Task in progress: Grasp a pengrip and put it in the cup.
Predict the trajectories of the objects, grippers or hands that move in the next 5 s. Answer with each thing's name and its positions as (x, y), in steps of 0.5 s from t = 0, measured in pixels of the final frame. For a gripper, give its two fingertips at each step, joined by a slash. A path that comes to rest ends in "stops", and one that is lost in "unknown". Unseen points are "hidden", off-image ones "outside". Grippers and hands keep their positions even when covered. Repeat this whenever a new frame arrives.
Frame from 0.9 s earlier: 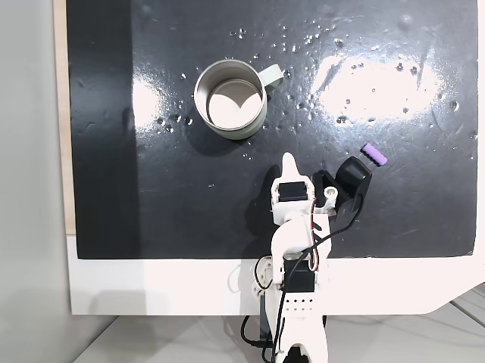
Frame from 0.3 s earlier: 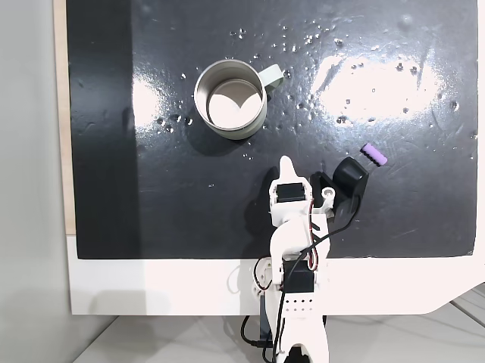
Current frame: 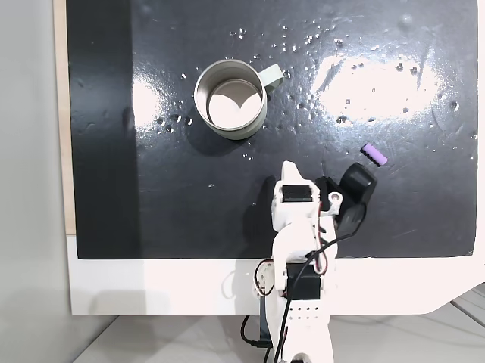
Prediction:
purple pen grip: (374, 154) (374, 154) hidden hidden hidden (374, 155) (370, 159) (365, 164) hidden hidden hidden
gripper: (293, 164)/(293, 164) (328, 161)/(328, 161) (360, 155)/(363, 152) (374, 165)/(386, 152) (378, 164)/(389, 150) (372, 165)/(380, 152) (370, 167)/(373, 162) (367, 163)/(368, 162) (334, 128)/(335, 127) (285, 74)/(285, 73) (245, 84)/(244, 82)

